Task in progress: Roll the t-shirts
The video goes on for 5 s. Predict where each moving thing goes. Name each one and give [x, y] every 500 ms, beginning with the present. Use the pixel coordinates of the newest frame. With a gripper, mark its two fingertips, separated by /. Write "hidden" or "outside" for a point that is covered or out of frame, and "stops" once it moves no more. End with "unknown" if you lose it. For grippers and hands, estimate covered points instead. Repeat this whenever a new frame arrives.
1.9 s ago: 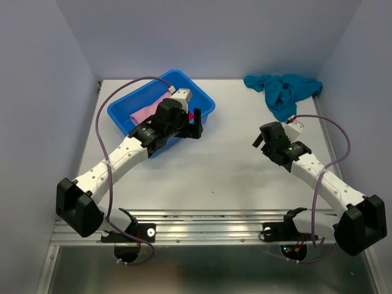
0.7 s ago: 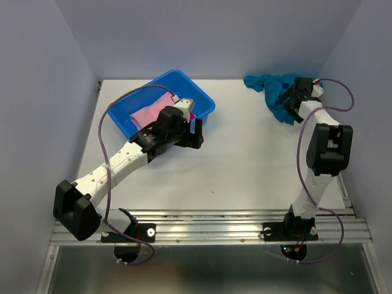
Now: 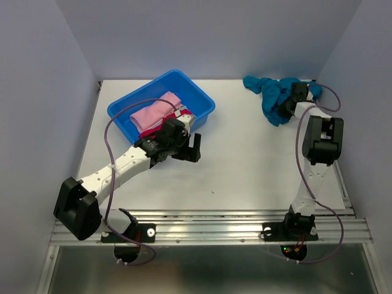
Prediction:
teal t-shirt: [281, 96] [271, 122] [264, 139] [263, 141] [249, 150] [237, 158] [234, 160] [234, 158] [235, 156] [213, 149] [199, 146]
blue plastic bin: [161, 111] [160, 107] [159, 102] [158, 95] [157, 93] stops
pink rolled t-shirt: [155, 111] [155, 107] [156, 101] [158, 93] [158, 90] stops
red rolled t-shirt: [165, 124] [165, 121] [163, 116] [159, 108] [156, 105] stops
robot's left gripper: [181, 152]/[199, 156] [170, 157]/[187, 157] [163, 145]/[179, 141] [155, 132]/[171, 128] [140, 128]/[156, 122] [142, 124]/[159, 118] [183, 165]/[199, 166] [205, 184]/[216, 188] [206, 169]/[206, 169] [189, 99]/[189, 99] [228, 130]/[229, 130]
robot's right gripper: [279, 113]/[279, 113] [267, 146]/[267, 146] [258, 156]/[258, 156] [254, 162]/[254, 162] [233, 177]/[233, 177] [213, 173]/[227, 172] [238, 153]/[252, 157] [253, 159]/[267, 166] [258, 166]/[258, 166] [262, 112]/[265, 114] [268, 134]/[279, 141]

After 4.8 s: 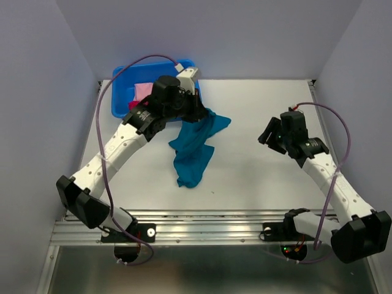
teal t-shirt: [196, 144] [205, 149] [211, 153] [211, 153] [210, 153] [206, 152] [202, 149] [196, 140] [174, 117] [158, 108] [180, 132]
robot's left gripper: [209, 114]/[209, 114] [204, 127]/[217, 129] [173, 144]/[186, 142] [183, 149]/[191, 148] [188, 147]/[188, 147] [191, 120]/[191, 120] [191, 123]/[191, 123] [176, 79]/[176, 79] [141, 50]/[141, 50] [93, 20]/[93, 20] [220, 55]/[220, 55]
robot's right gripper: [260, 137]/[271, 143] [270, 140]/[283, 147] [259, 150]/[272, 156] [241, 168]/[254, 172] [241, 174]/[241, 174] [218, 169]/[235, 170] [216, 176]/[218, 175] [222, 144]/[222, 144] [223, 137]/[223, 137] [210, 113]/[210, 113] [263, 151]/[263, 151]

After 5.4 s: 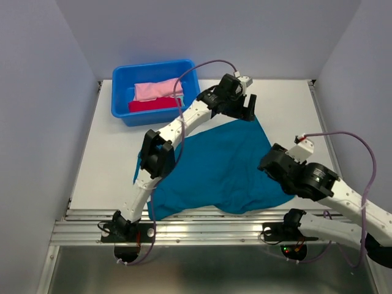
robot's left gripper: [237, 114]/[253, 118] [187, 124]/[201, 126] [151, 157]/[166, 152] [143, 151]/[153, 146] [142, 143]/[150, 139] [146, 145]/[147, 144] [140, 130]/[153, 124] [139, 125]/[151, 120] [143, 114]/[155, 110] [179, 111]/[192, 110] [144, 141]/[154, 137]
robot's right gripper: [262, 160]/[277, 169] [241, 153]/[254, 155] [232, 139]/[245, 141] [238, 132]/[250, 135] [236, 133]/[248, 136] [235, 133]/[247, 136] [235, 133]/[247, 136] [236, 135]/[248, 138] [237, 133]/[249, 136] [238, 133]/[250, 136] [247, 129]/[259, 133]

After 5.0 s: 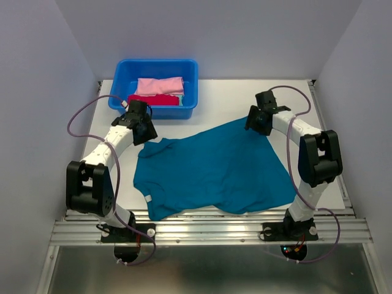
teal t-shirt: [216, 170] [216, 170] [216, 170] [216, 170] [216, 170] [215, 169] [214, 168] [214, 168] [214, 167] [214, 142] [214, 132]
robot's left gripper: [144, 141]/[154, 137] [144, 151]/[151, 146] [145, 149]/[152, 145] [144, 141]/[151, 137] [147, 143]/[150, 141] [148, 141]/[148, 141] [146, 124]/[146, 124] [148, 125]/[148, 125] [150, 124]/[150, 124] [149, 96]/[149, 96] [144, 86]/[144, 86]
robot's right gripper: [247, 129]/[259, 133] [246, 130]/[258, 133] [245, 131]/[257, 135] [245, 131]/[257, 135] [244, 132]/[256, 135] [245, 133]/[257, 137] [247, 115]/[259, 118] [251, 113]/[257, 115] [254, 114]/[254, 114] [273, 79]/[273, 79] [288, 111]/[288, 111]

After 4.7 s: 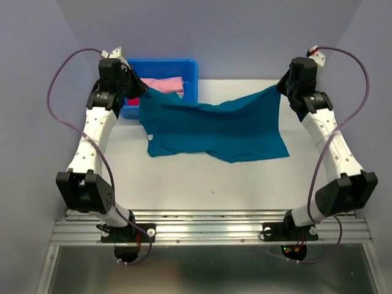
teal t-shirt: [215, 127] [213, 135] [211, 142] [211, 146] [211, 146] [211, 146] [211, 146] [212, 146] [215, 150] stops
robot's left gripper: [147, 86]/[147, 86] [143, 91]/[143, 91] [148, 143]/[158, 138] [155, 161]/[165, 156] [155, 174]/[168, 165] [156, 172]/[166, 163] [164, 166]/[164, 166] [159, 154]/[159, 154] [148, 150]/[148, 150] [149, 152]/[149, 152] [150, 152]/[150, 152]
robot's right gripper: [283, 82]/[283, 82] [294, 119]/[294, 119] [291, 147]/[291, 147] [286, 153]/[286, 153] [283, 152]/[283, 152] [281, 152]/[281, 152] [277, 153]/[282, 157] [278, 163]/[284, 169] [265, 172]/[270, 179] [266, 173]/[270, 179] [263, 176]/[268, 182]

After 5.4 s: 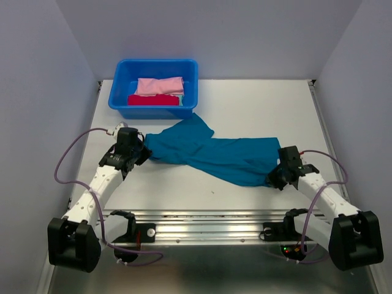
teal t-shirt: [216, 151] [216, 151] [217, 154] [214, 147] [211, 140] [215, 127] [227, 112] [235, 118] [244, 139] [248, 159] [229, 175]
robot's left gripper: [151, 152]/[151, 152] [150, 155]/[150, 155] [150, 154]/[150, 154] [150, 154]/[150, 154] [150, 146]/[150, 146] [146, 72]/[146, 72] [133, 47]/[133, 47] [125, 37]/[125, 37] [94, 43]/[94, 43] [145, 94]/[145, 94] [156, 132]/[156, 132]
robot's right gripper: [266, 181]/[266, 182] [270, 184]/[270, 184] [264, 188]/[272, 200] [264, 189]/[270, 200] [276, 175]/[276, 175] [301, 111]/[301, 111] [325, 86]/[325, 86] [371, 74]/[371, 74] outside [365, 83]/[365, 83] [281, 108]/[281, 108]

